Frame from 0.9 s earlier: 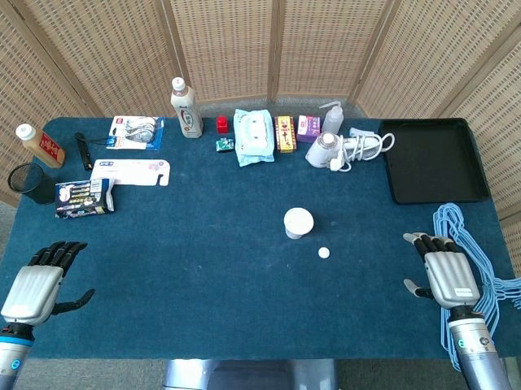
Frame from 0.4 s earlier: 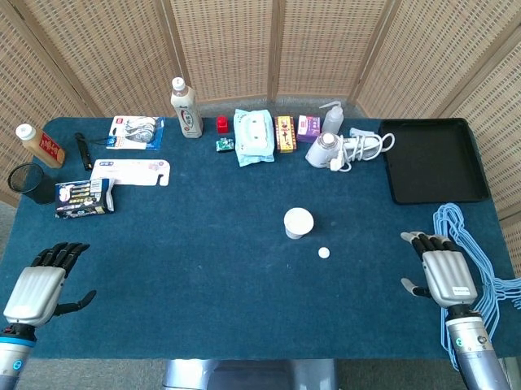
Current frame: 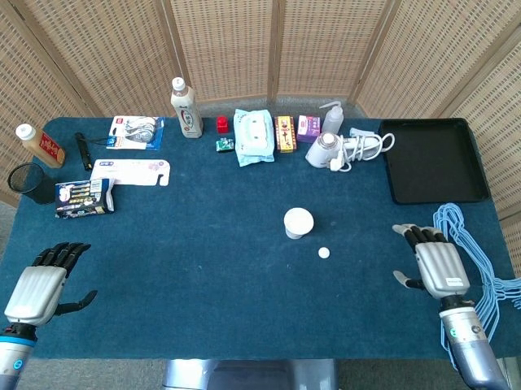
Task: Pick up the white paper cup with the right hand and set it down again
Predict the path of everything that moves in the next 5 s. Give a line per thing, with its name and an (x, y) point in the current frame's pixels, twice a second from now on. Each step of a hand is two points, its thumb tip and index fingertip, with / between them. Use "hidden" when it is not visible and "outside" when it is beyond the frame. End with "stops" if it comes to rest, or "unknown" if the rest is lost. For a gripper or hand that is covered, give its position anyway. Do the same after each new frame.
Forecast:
white paper cup: (298, 223) (298, 223) (298, 223) (298, 223) (298, 223) (299, 225) (298, 225) (296, 221) (307, 220) (319, 220) (319, 220)
right robot hand: (395, 272)/(393, 227) (351, 256)/(344, 213) (321, 249)/(312, 208) (298, 245)/(290, 205) (294, 242)/(286, 205) (297, 239)/(291, 207) (295, 236)/(292, 209) (296, 230)/(295, 204) (308, 229)/(310, 201) (318, 232)/(319, 196) (311, 236)/(306, 203)

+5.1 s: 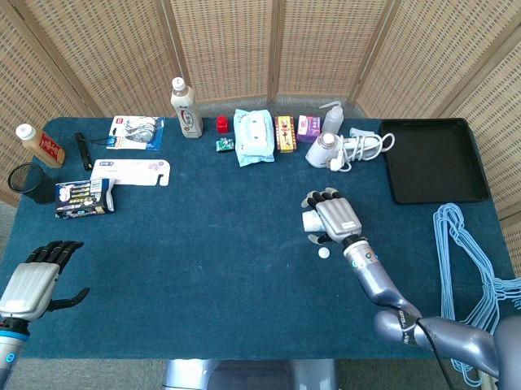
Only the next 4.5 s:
white paper cup: (319, 220) (319, 220) (319, 220) (319, 220) (316, 217) (315, 227) (314, 241) (321, 249) stops
right robot hand: (309, 236)/(303, 205) (317, 233)/(309, 204) (316, 235)/(307, 206) (311, 233)/(304, 206) (309, 228)/(307, 204) (317, 241)/(311, 210) (316, 253)/(311, 220) (321, 252)/(316, 216) (328, 245)/(322, 209) (356, 241)/(360, 225)

